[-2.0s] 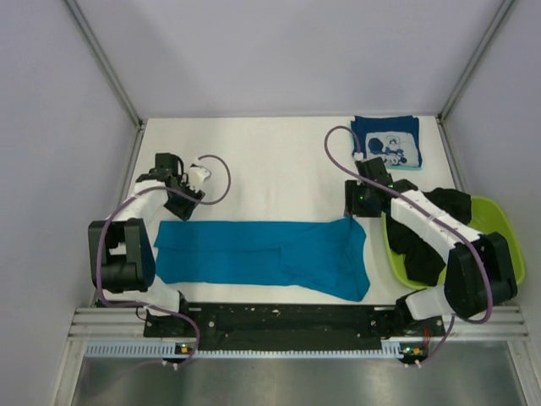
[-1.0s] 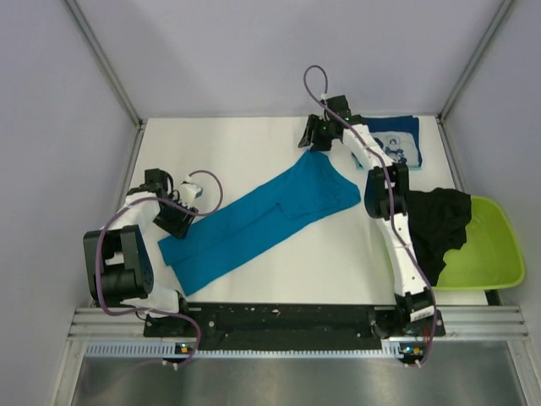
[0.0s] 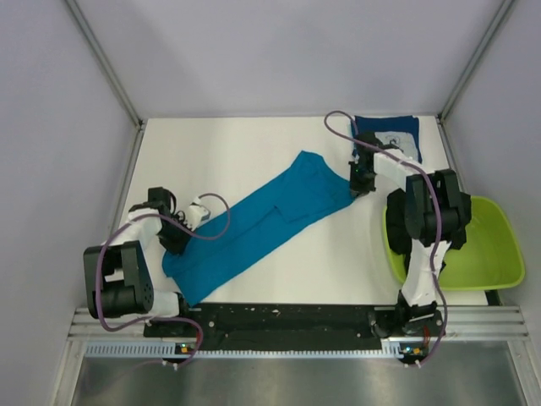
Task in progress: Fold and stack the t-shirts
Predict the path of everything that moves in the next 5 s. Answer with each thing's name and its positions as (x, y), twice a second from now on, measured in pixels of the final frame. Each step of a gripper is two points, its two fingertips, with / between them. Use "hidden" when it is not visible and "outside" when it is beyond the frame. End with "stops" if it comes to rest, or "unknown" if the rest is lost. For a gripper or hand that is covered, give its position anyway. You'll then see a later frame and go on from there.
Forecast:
teal t-shirt: (255, 224) (276, 214) (276, 214) (276, 214) (276, 214) (276, 214) (276, 214) (284, 196) (286, 187) stops
robot's left gripper: (183, 254)/(183, 254) (217, 268)/(220, 283) (220, 258)/(220, 274) (218, 272)/(218, 275) (218, 258)/(216, 273) (222, 275)/(215, 289) (218, 284)/(218, 284) (241, 221)/(241, 221) (256, 183)/(256, 183) (254, 169)/(258, 180) (246, 186)/(247, 200)
robot's right gripper: (352, 197)/(353, 197) (332, 143)/(339, 144) (325, 150)/(343, 146) (285, 279)/(280, 254) (283, 310)/(273, 294) (271, 303)/(270, 302) (273, 300)/(273, 300) (285, 237)/(285, 237) (301, 198)/(302, 198) (309, 194)/(312, 189) (292, 220)/(295, 204)

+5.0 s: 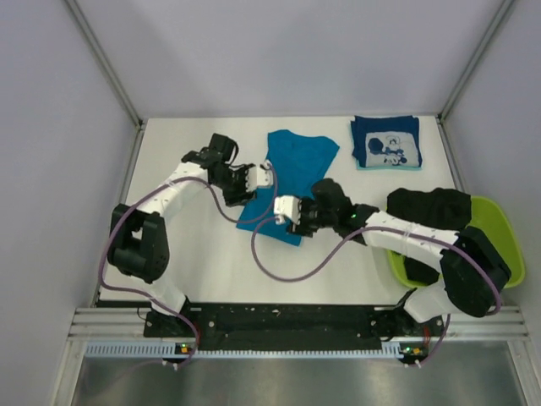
teal t-shirt: (287, 186) (287, 186) (283, 198) (282, 218) (284, 207) (289, 201) (289, 201) (288, 203) (286, 203) (300, 185) (340, 157)
robot's left gripper: (246, 189)/(247, 204) (246, 216)/(244, 231) (241, 229)/(241, 229) (237, 220)/(237, 220) (263, 169)/(263, 169) (264, 149)/(270, 163) (250, 170)/(261, 181) (255, 207)/(257, 209) (242, 215)/(250, 218) (220, 202)/(231, 205) (217, 202)/(229, 205)
robot's right gripper: (291, 225)/(293, 209) (295, 249)/(294, 237) (297, 249)/(297, 249) (306, 238)/(306, 237) (325, 195)/(325, 194) (331, 194)/(333, 193) (333, 199)/(350, 200) (310, 201)/(322, 207) (307, 191)/(308, 192) (319, 165)/(319, 165) (354, 131)/(354, 131)

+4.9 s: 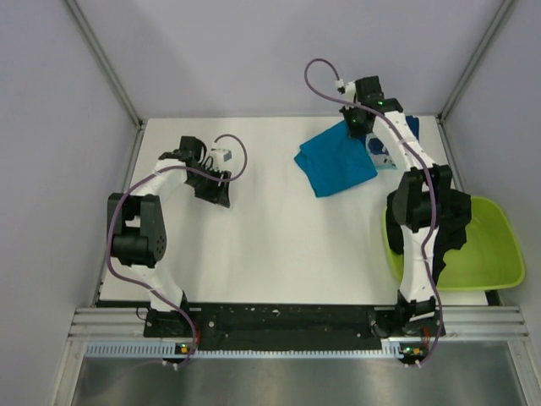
teal t-shirt: (336, 159) (363, 141) (374, 133) (385, 129) (391, 135) (394, 139) stops
robot's left gripper: (217, 202)/(229, 205) (216, 202)/(228, 205) (215, 200)/(227, 204) (214, 199)/(226, 203) (212, 199)/(224, 203) (211, 199)/(224, 204) (212, 199)/(224, 203) (213, 199)/(224, 204) (214, 198)/(225, 203) (212, 199)/(227, 207) (198, 189)/(218, 194)
robot's right gripper: (351, 136)/(351, 136) (376, 114)/(376, 113) (383, 103)/(383, 103) (402, 97)/(402, 97) (414, 106)/(416, 105) (412, 108)/(435, 99) (372, 106)/(383, 105) (366, 123)/(366, 123) (357, 130)/(369, 129) (357, 160)/(384, 155) (371, 202)/(400, 200)

